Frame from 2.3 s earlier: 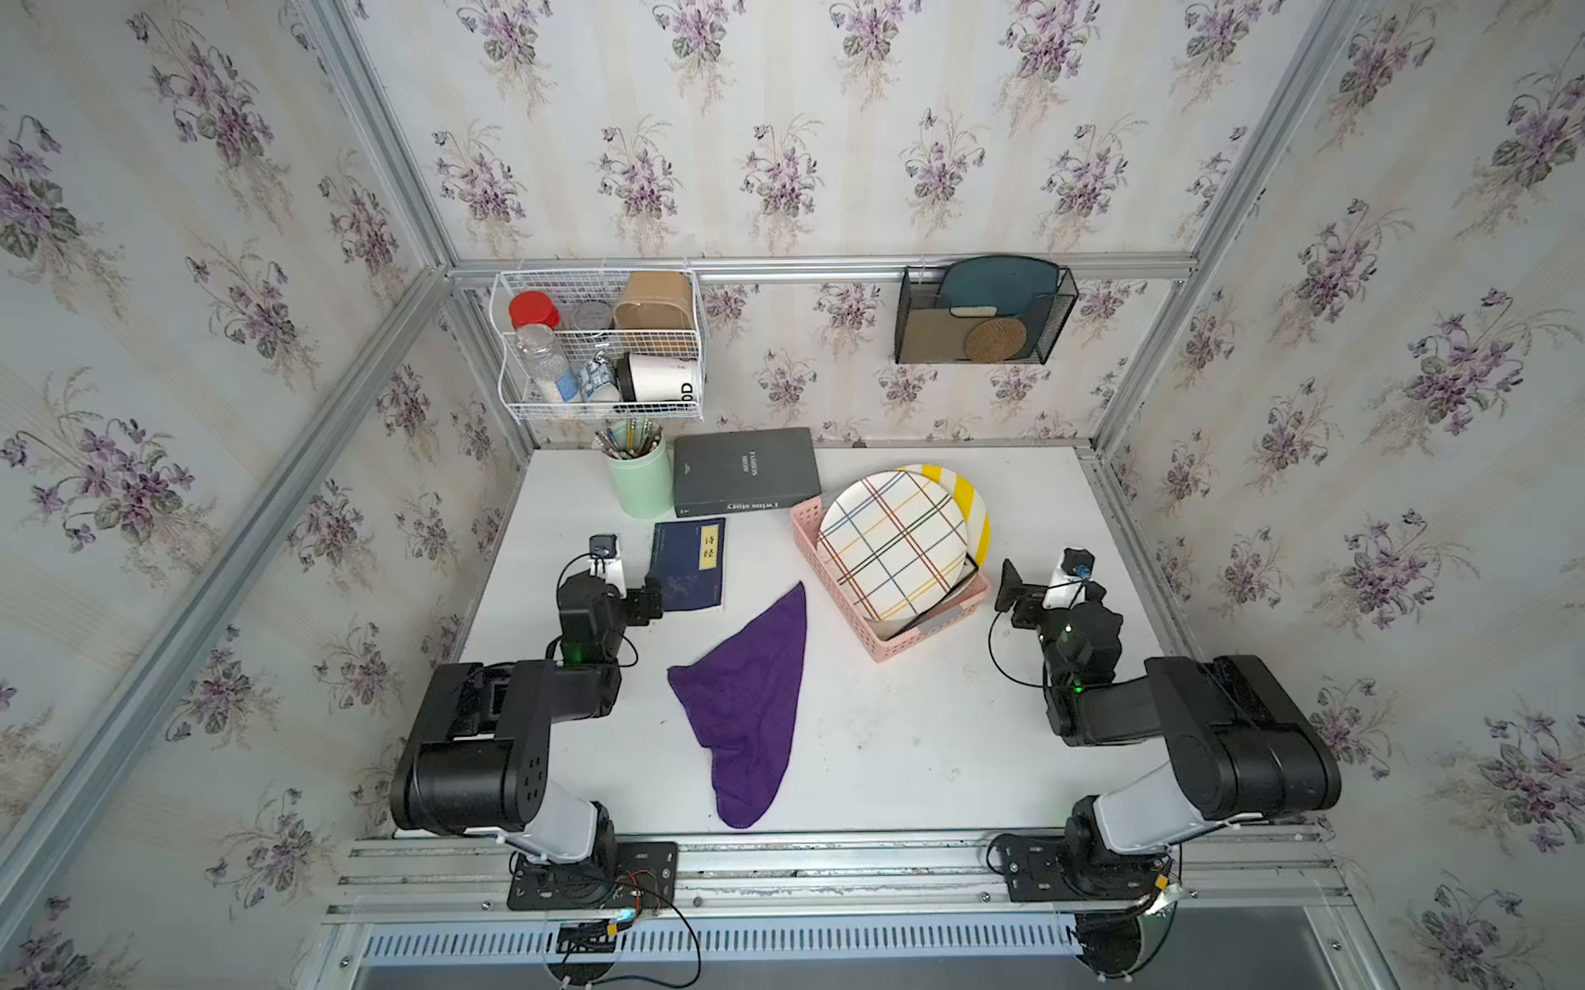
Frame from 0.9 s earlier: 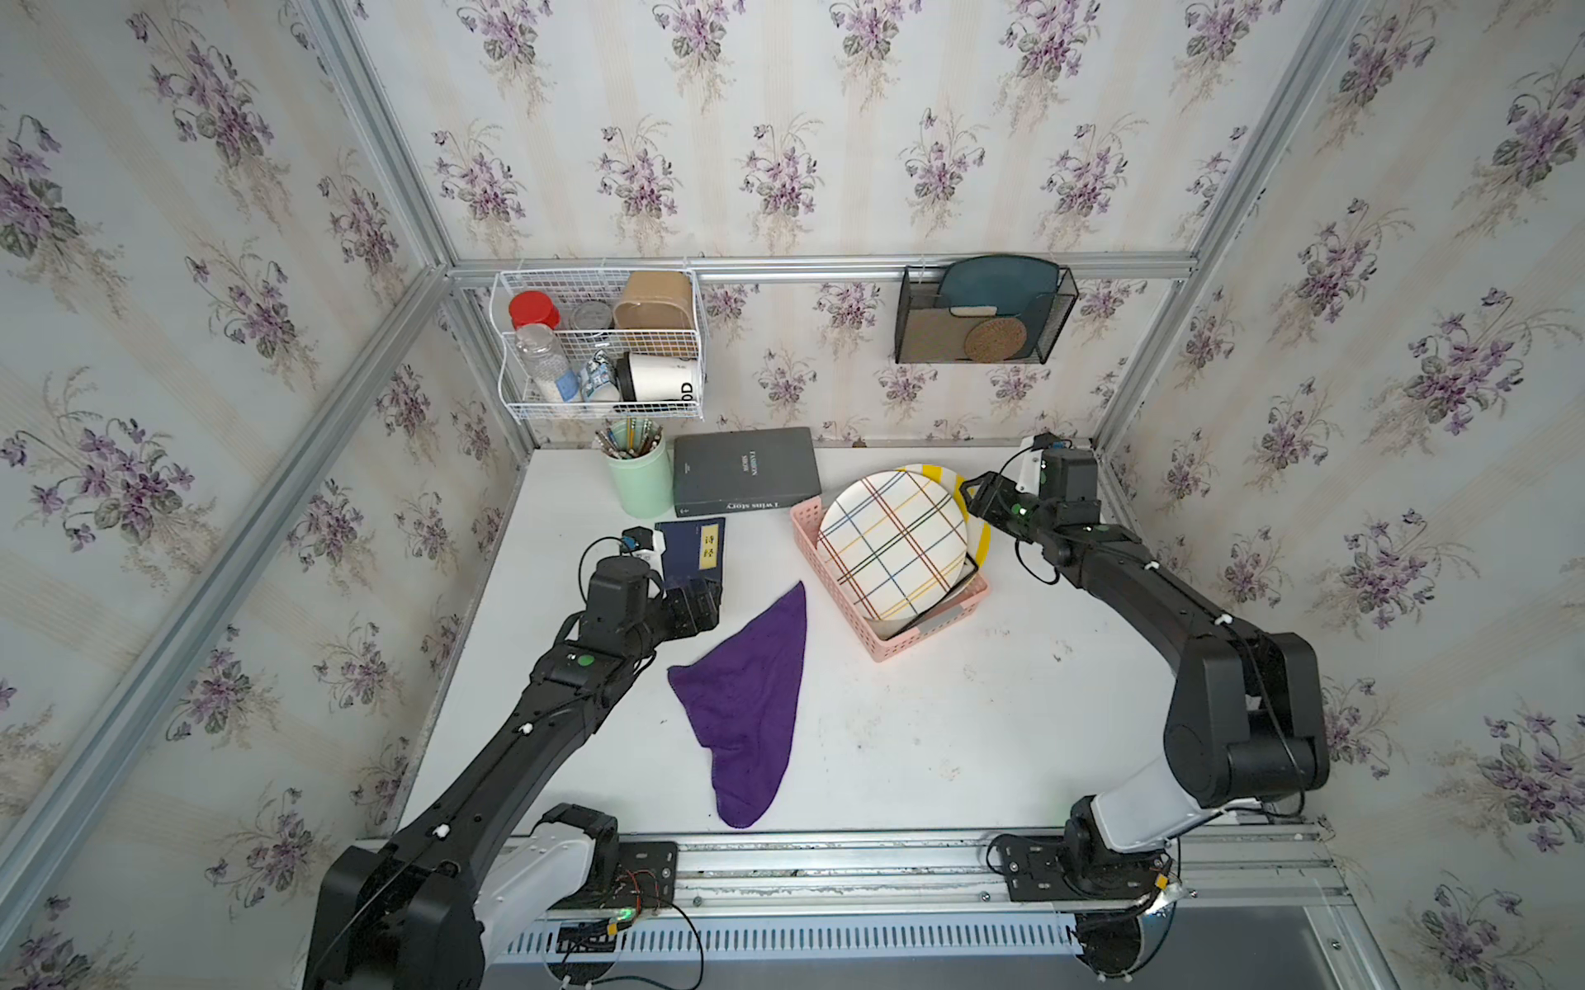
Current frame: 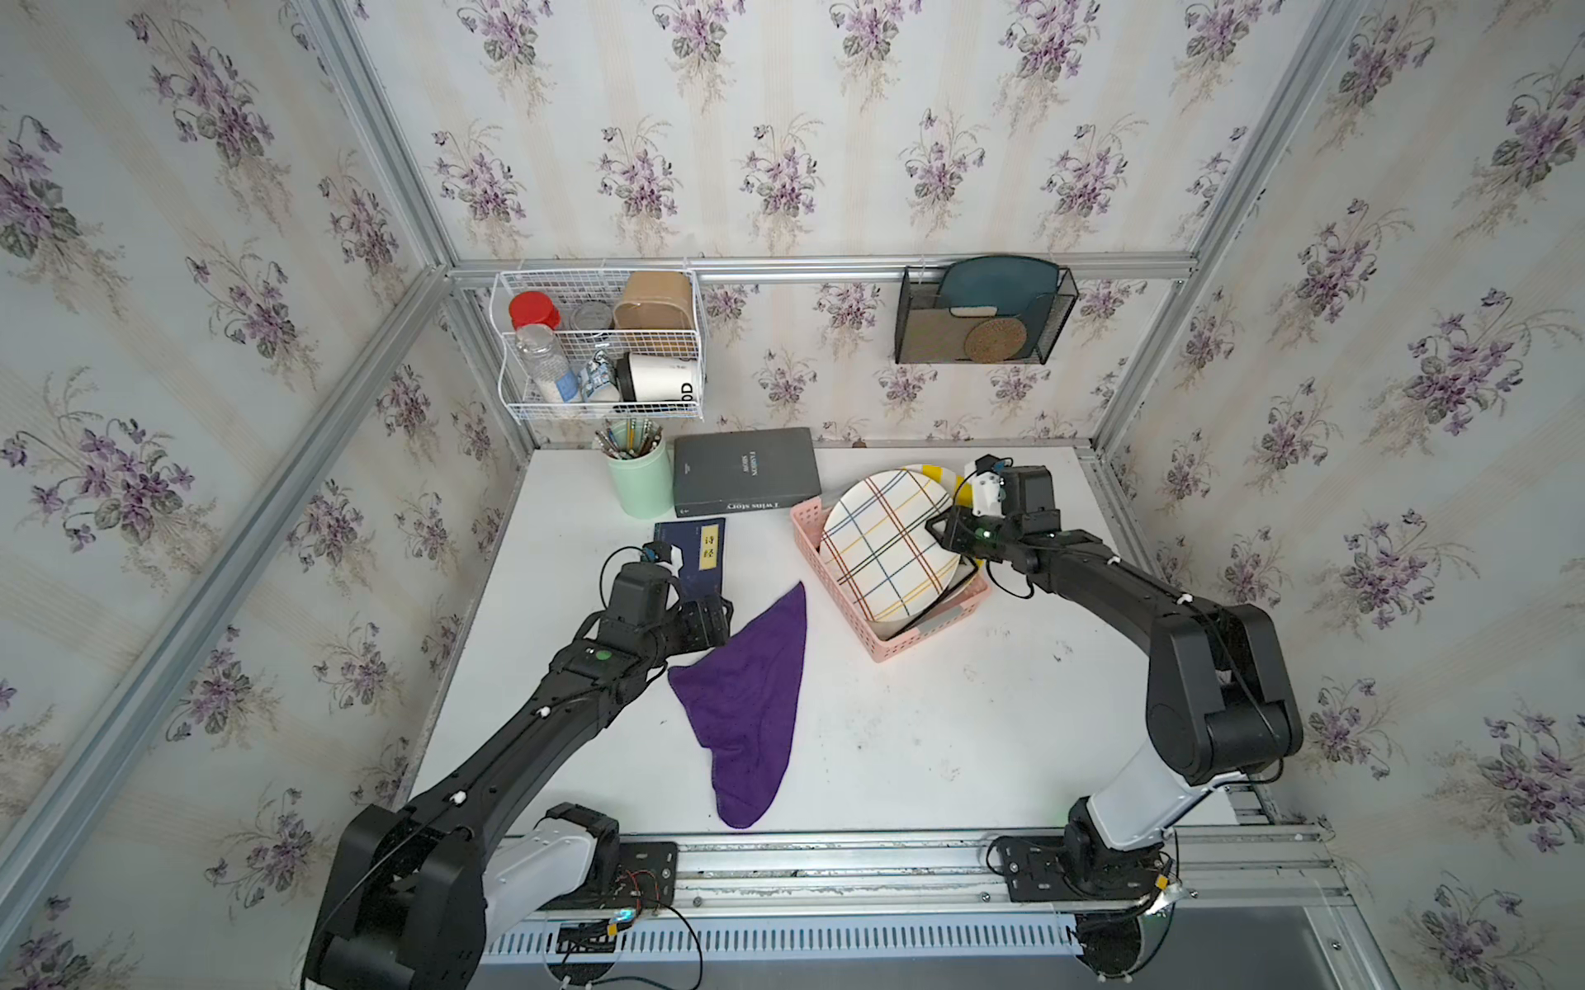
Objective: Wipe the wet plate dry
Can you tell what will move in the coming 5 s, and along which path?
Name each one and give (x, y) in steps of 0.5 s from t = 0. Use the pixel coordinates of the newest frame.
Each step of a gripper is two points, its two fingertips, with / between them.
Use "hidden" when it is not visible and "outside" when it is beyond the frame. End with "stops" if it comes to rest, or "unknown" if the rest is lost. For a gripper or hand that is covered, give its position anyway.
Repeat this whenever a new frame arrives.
round plaid plate: (894, 544) (910, 500) (918, 480) (887, 506) (838, 536) (816, 553) (790, 579) (770, 592) (797, 567) (833, 530) (843, 505)
purple cloth: (745, 700) (745, 700) (758, 705) (773, 638) (799, 585) (790, 598) (758, 591) (774, 565) (782, 562) (779, 567) (807, 548)
robot's left gripper: (682, 616)/(731, 608) (716, 638)/(762, 637) (734, 685)/(781, 697) (774, 598)/(777, 599) (782, 550)/(785, 550) (773, 531)/(776, 531) (740, 532)/(743, 532) (765, 501)/(768, 501) (830, 495)/(833, 495) (834, 553)/(836, 554) (855, 518)/(858, 519)
robot's right gripper: (927, 526)/(940, 529) (944, 500)/(948, 501) (960, 471)/(964, 473) (948, 495)/(951, 497) (882, 529)/(884, 531) (865, 533)/(866, 535) (857, 543)/(859, 544) (851, 554)/(853, 555) (831, 566)/(833, 567) (878, 500)/(879, 501) (892, 492)/(892, 494)

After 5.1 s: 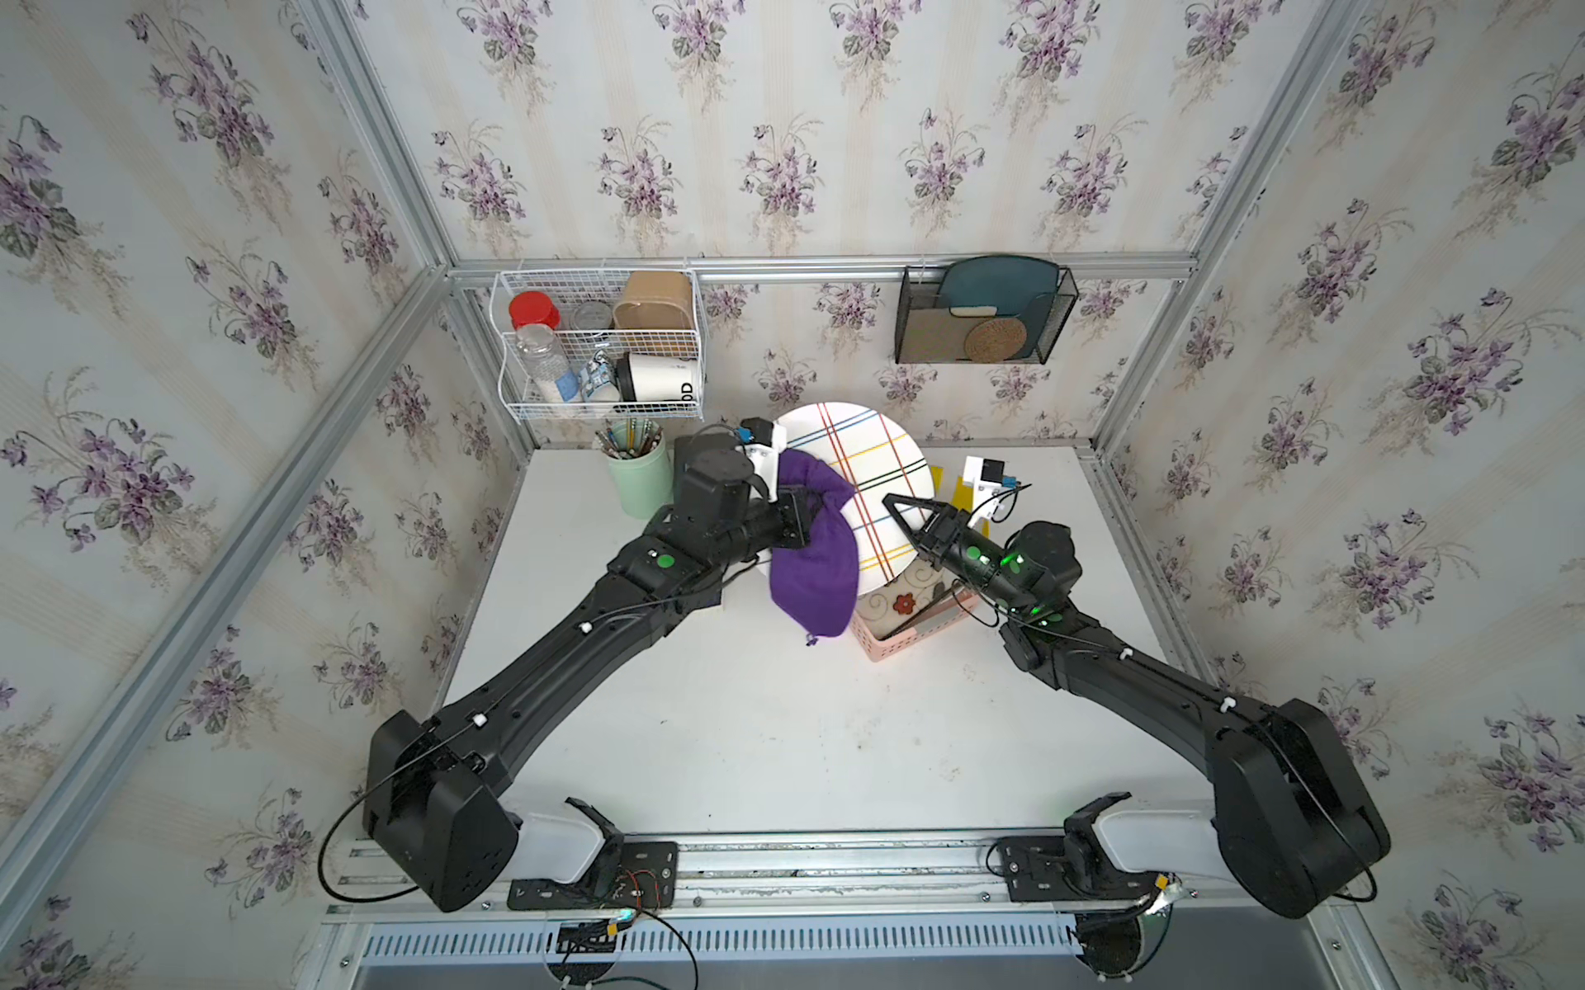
round plaid plate: (844, 500) (856, 488) (921, 441) (906, 445) (920, 394) (938, 363) (946, 361) (909, 416) (823, 485) stops
purple cloth: (812, 544) (796, 540) (769, 539) hidden (906, 490) (906, 497) (906, 508) (775, 525) (777, 527) (779, 536) (780, 542)
robot's left gripper: (817, 499)/(820, 499) (843, 495)/(846, 496) (745, 500)/(748, 500) (798, 398)/(797, 396) (878, 363)/(875, 362) (898, 380)/(896, 378) (913, 431)/(911, 429) (787, 458)/(790, 457) (813, 469)/(816, 469) (802, 447)/(805, 447) (777, 525)/(780, 524)
robot's right gripper: (884, 498)/(885, 500) (895, 489)/(895, 490) (964, 461)/(962, 463) (974, 447)/(971, 447) (954, 424)/(949, 424) (1012, 399)/(1007, 398) (1011, 383)/(1008, 381) (974, 430)/(973, 430) (861, 489)/(862, 490) (822, 518)/(824, 518) (934, 467)/(935, 469)

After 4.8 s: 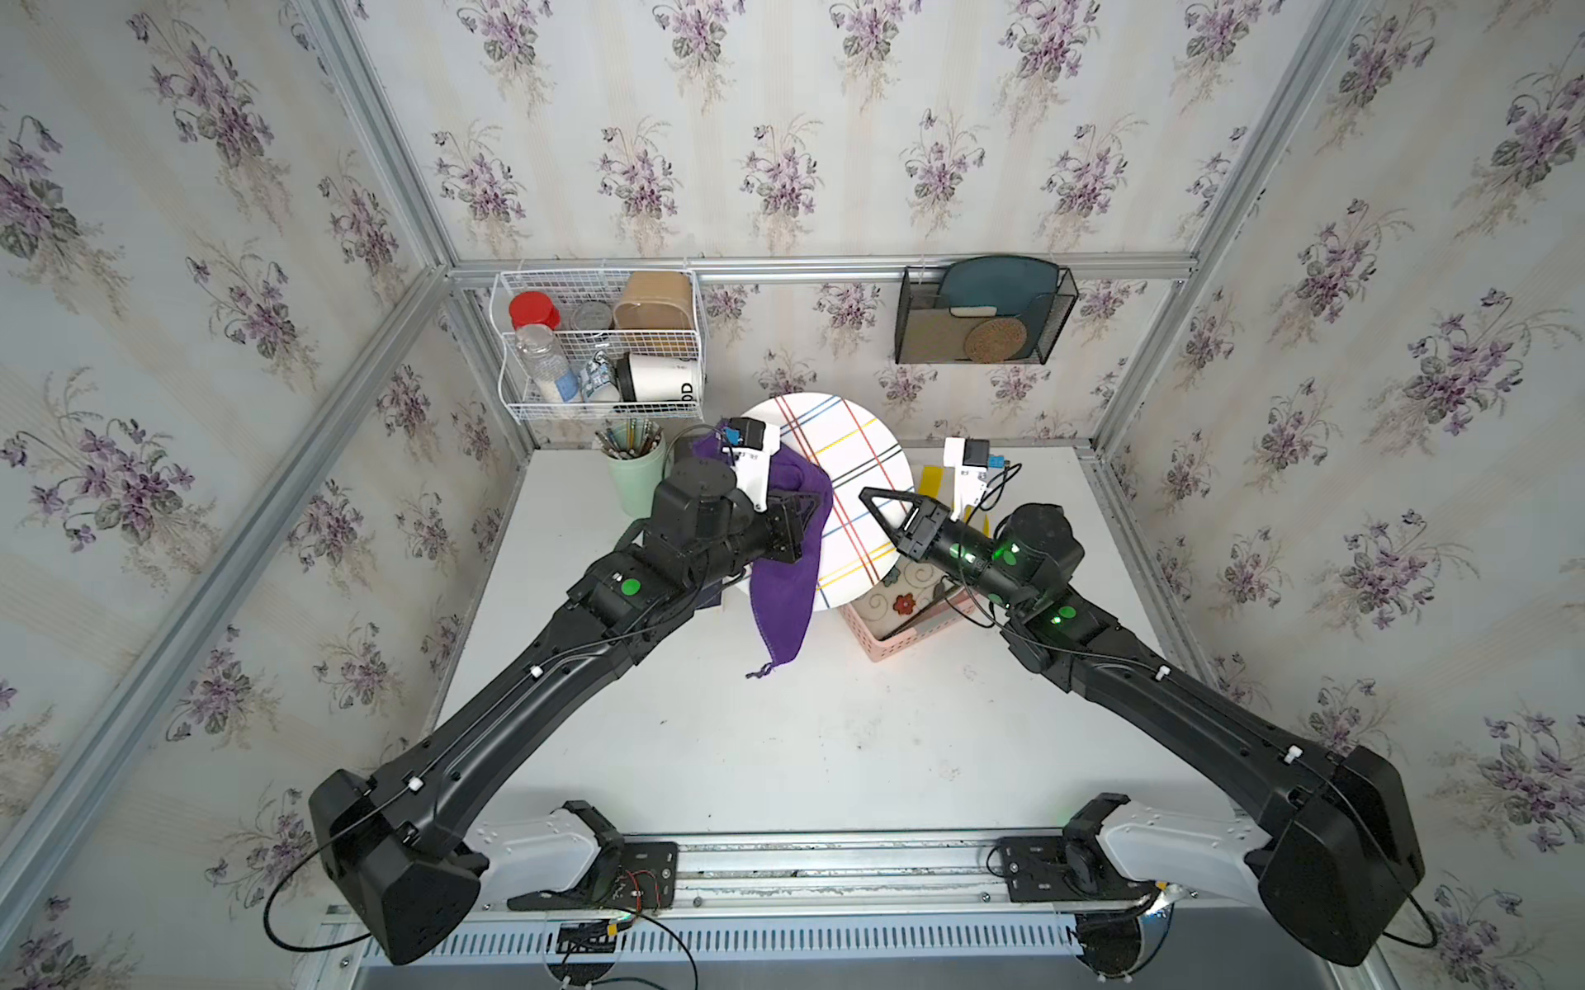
round plaid plate: (812, 502) (843, 474) (894, 428) (904, 454) (799, 596) (723, 691) stops
purple cloth: (780, 542) hidden hidden (812, 514) (716, 521) (718, 557) (718, 565) (730, 583) (748, 605) stops
robot's left gripper: (813, 499)/(816, 499) (775, 465)/(776, 464) (879, 434)/(878, 433) (750, 410)/(749, 410) (714, 458)/(717, 458) (730, 499)/(733, 499) (732, 501)/(735, 500) (745, 525)/(748, 524) (768, 547)/(771, 546) stops
robot's right gripper: (864, 491)/(865, 492) (932, 472)/(930, 474) (948, 436)/(943, 436) (1038, 438)/(1034, 439) (838, 591)/(840, 591) (758, 657)/(762, 657) (768, 658)/(795, 655) (880, 528)/(913, 535) (921, 517)/(956, 524) (916, 537)/(944, 538) (905, 550)/(917, 553)

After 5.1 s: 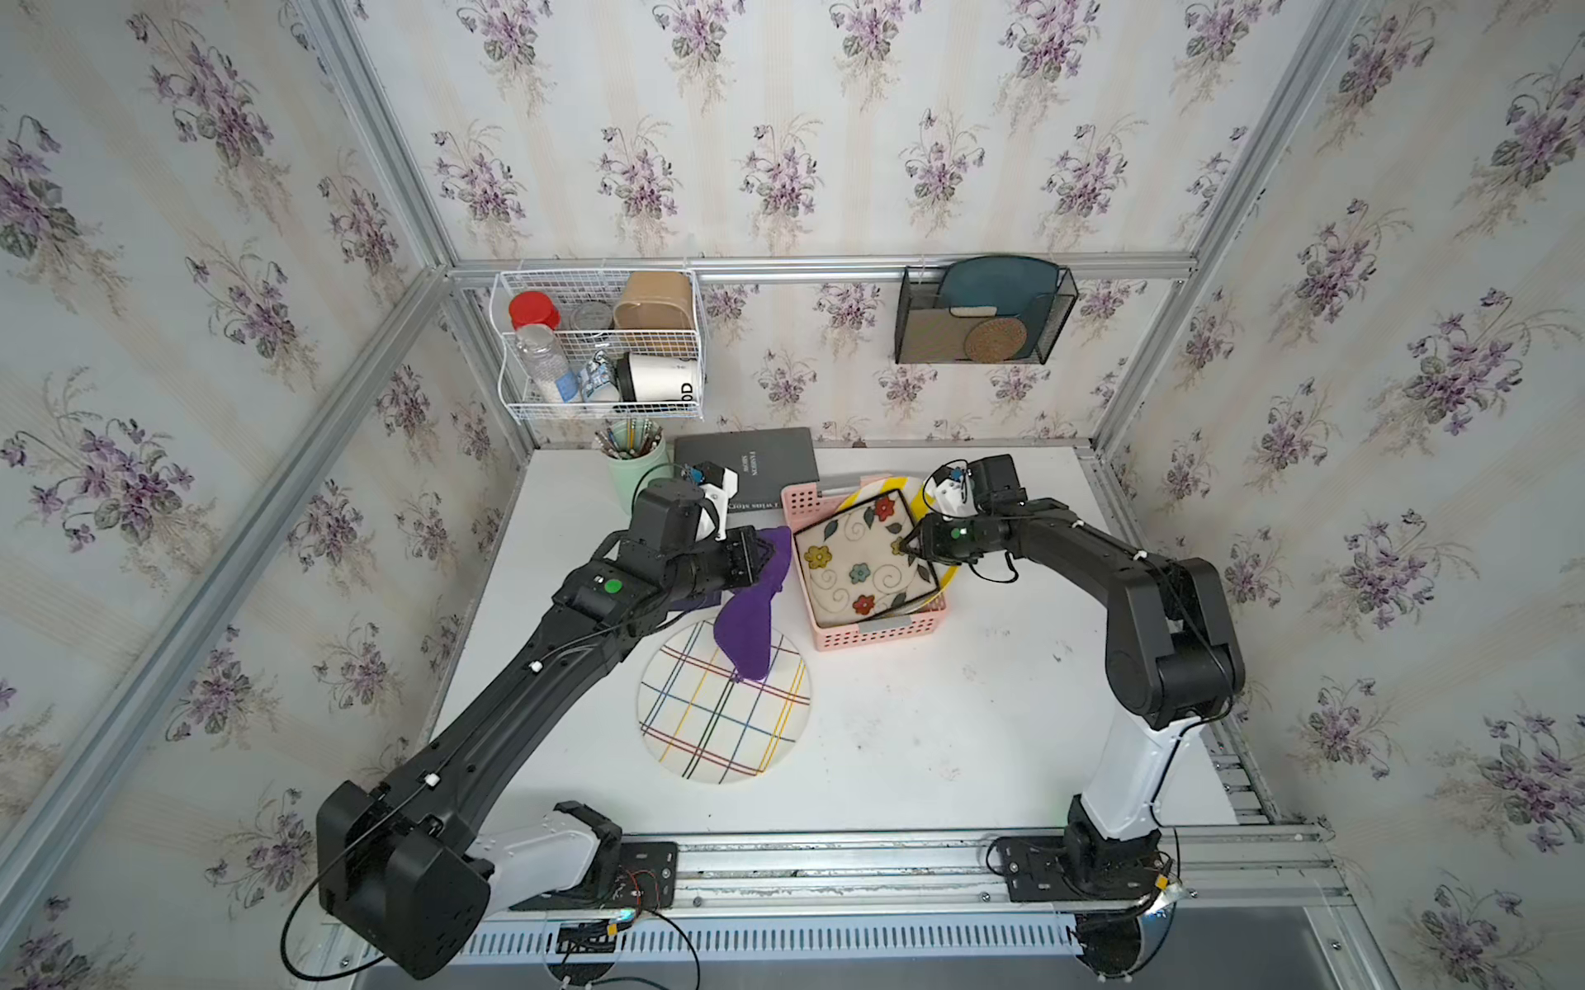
square floral plate: (867, 562) (892, 544) (869, 522) (817, 528) (834, 526) (817, 551) (808, 563) (833, 522) (884, 445) (904, 386) (924, 327)
purple cloth: (750, 604) (772, 593) (808, 572) (807, 554) (831, 570) (829, 569) (802, 547) (795, 561) (806, 501) (844, 471) (882, 441)
robot's left gripper: (771, 549)/(773, 548) (793, 537)/(795, 537) (818, 525)/(821, 525) (839, 487)/(842, 487) (866, 545)/(868, 545) (839, 515)/(842, 515) (850, 493)/(853, 494) (833, 520)/(835, 520) (765, 394)/(766, 392) (821, 337)/(819, 335) (854, 359)/(852, 357)
robot's right gripper: (904, 551)/(916, 553) (938, 525)/(942, 526) (923, 516)/(926, 517) (847, 542)/(849, 543) (901, 506)/(904, 507) (900, 499)/(902, 501) (885, 518)/(887, 519) (897, 502)/(899, 504) (999, 434)/(998, 435) (959, 427)/(957, 428) (1004, 349)/(1001, 350)

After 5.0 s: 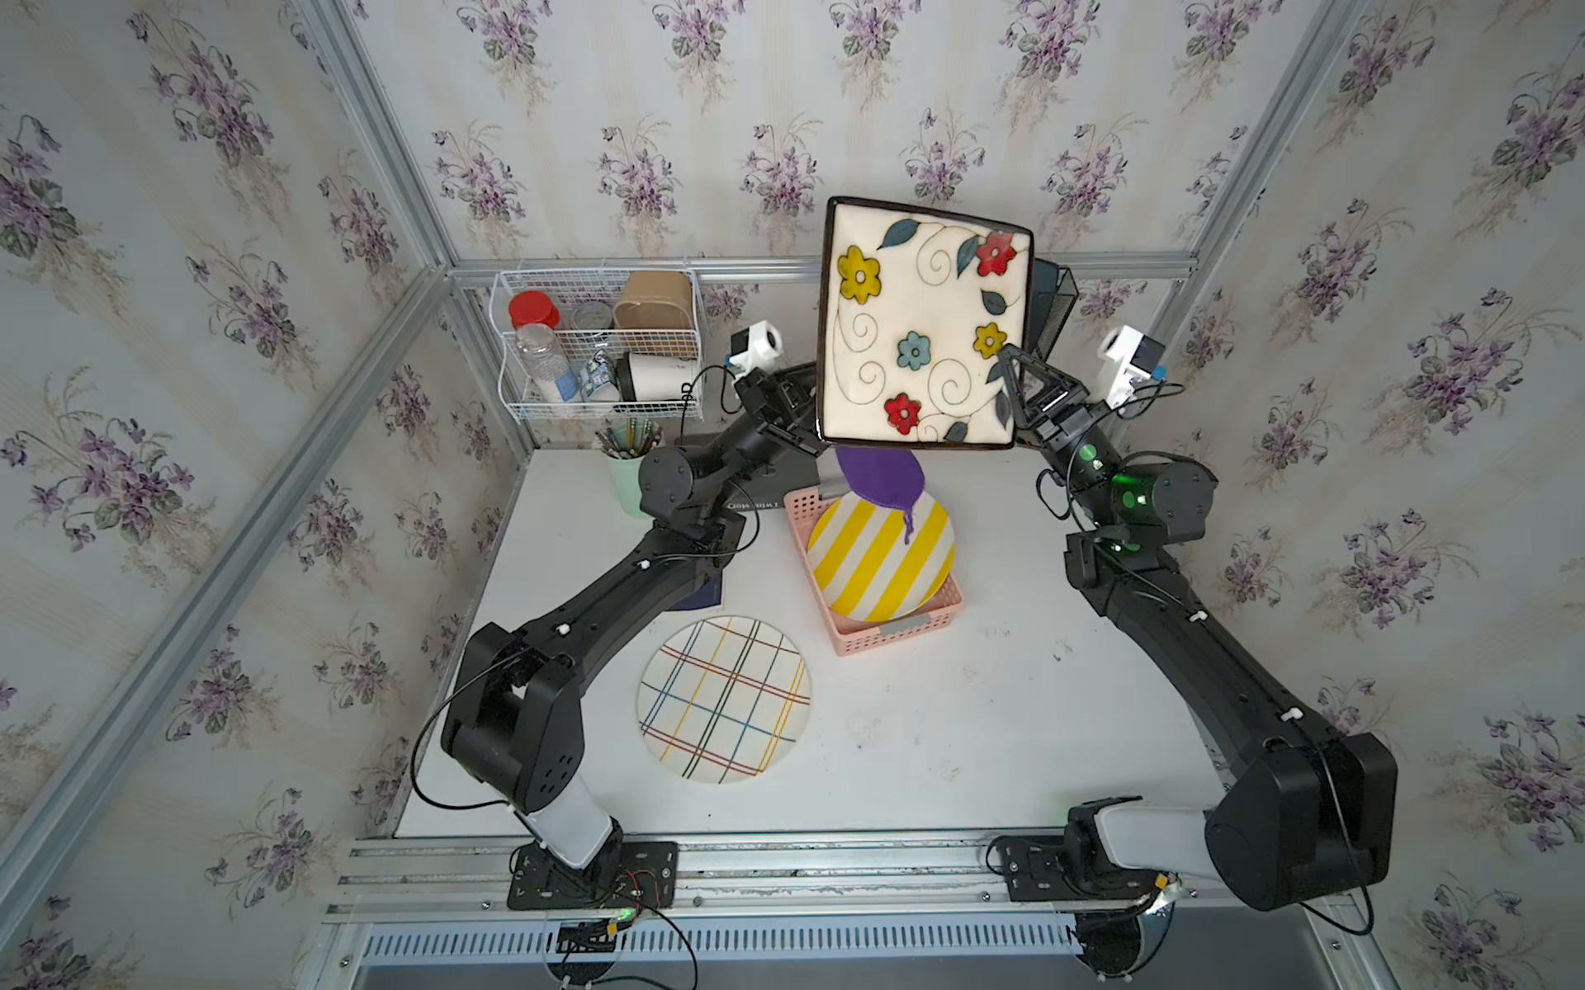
square floral plate: (924, 327) (886, 358) (914, 344) (878, 418) (829, 461) (783, 521) (826, 476) (863, 438) (848, 431) (879, 353) (878, 324)
purple cloth: (882, 441) hidden (836, 496) (794, 490) (821, 511) (825, 511) (807, 520) (783, 465) (773, 431) (825, 423) (859, 432)
robot's left gripper: (854, 359)/(852, 357) (881, 367)/(879, 366) (821, 464)/(820, 463) (791, 444)/(794, 444) (811, 431)/(814, 431) (816, 405)/(820, 405) (846, 464)/(849, 465) (741, 389)/(741, 388) (772, 362)/(770, 361) (828, 376)/(826, 374) (833, 324)/(830, 322)
robot's right gripper: (1004, 349)/(1001, 350) (950, 361)/(947, 361) (1002, 361)/(1001, 362) (946, 424)/(948, 425) (919, 443)/(920, 444) (866, 485)/(868, 486) (881, 471)/(883, 472) (972, 445)/(971, 447) (925, 435)/(923, 436) (958, 355)/(956, 356) (923, 360)/(919, 360)

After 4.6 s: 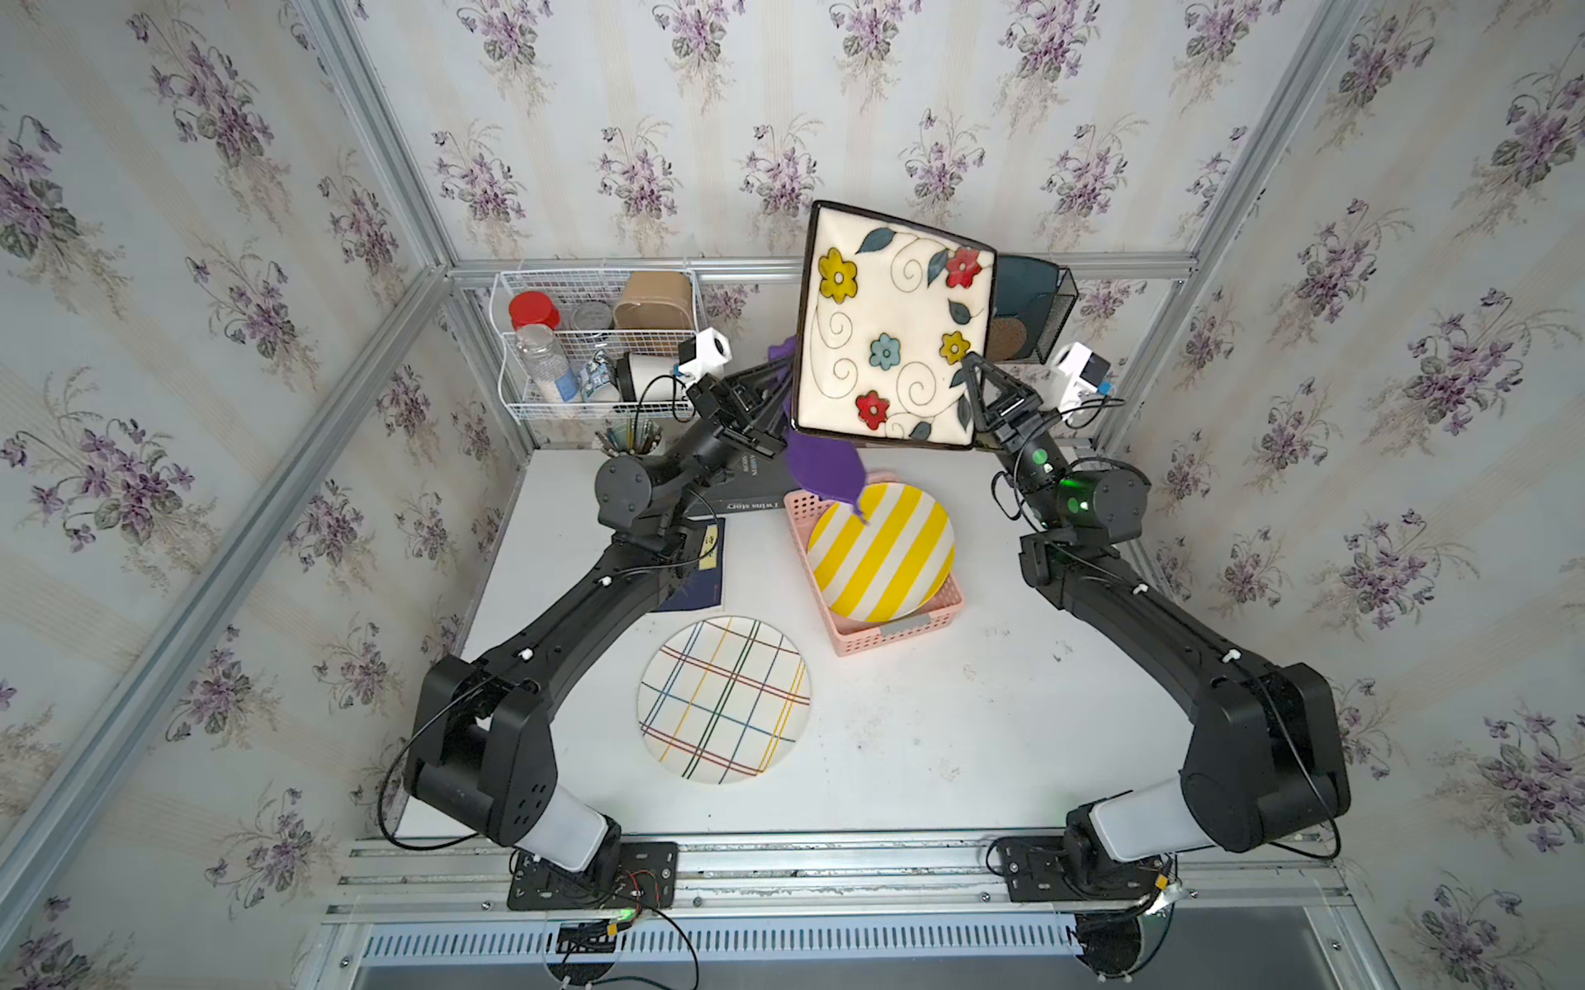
square floral plate: (894, 329) (872, 322) (864, 329) (883, 320) (808, 487) (731, 639) (724, 673) (726, 691) stops
purple cloth: (825, 423) (872, 436) (807, 354) (822, 485) (716, 513) (717, 539) (724, 546) (727, 552) (734, 554) stops
robot's left gripper: (805, 359)/(802, 358) (855, 337)/(853, 335) (799, 304)/(796, 303) (792, 433)/(791, 432) (716, 447)/(719, 447) (721, 479)/(724, 479) (728, 485)/(731, 485) (734, 491)/(736, 491) (743, 495)/(745, 495) stops
robot's right gripper: (965, 357)/(963, 358) (944, 341)/(941, 340) (926, 365)/(922, 365) (994, 323)/(992, 324) (850, 492)/(852, 493) (773, 603)/(777, 603) (768, 630)/(772, 630) (781, 569)/(819, 561) (947, 488)/(982, 503) (934, 508)/(949, 514) (948, 484)/(950, 485)

